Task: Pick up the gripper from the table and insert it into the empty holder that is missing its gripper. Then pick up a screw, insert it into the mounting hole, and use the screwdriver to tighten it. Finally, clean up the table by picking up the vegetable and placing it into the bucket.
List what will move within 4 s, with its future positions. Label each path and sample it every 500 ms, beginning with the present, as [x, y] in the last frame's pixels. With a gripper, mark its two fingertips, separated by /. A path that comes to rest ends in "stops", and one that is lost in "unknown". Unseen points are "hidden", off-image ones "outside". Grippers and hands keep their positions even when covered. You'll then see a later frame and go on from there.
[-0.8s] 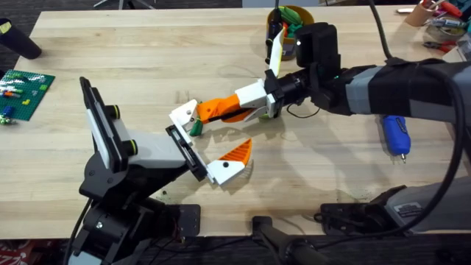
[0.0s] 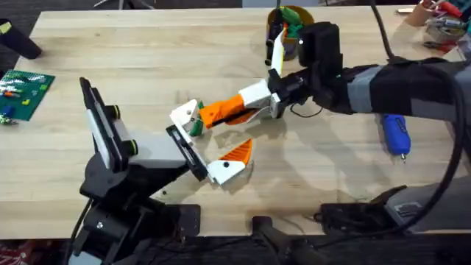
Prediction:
loose orange gripper finger: [216, 113] [211, 113] [205, 113] [204, 113] [206, 113] [207, 114] stops
right gripper: [206, 127]/[211, 126] [202, 126]/[207, 126] [197, 125]/[203, 126] [195, 126]/[201, 126] [192, 127]/[198, 127] [188, 130]/[195, 130] [188, 130]/[195, 130] [192, 130]/[199, 133] [196, 130]/[202, 135]

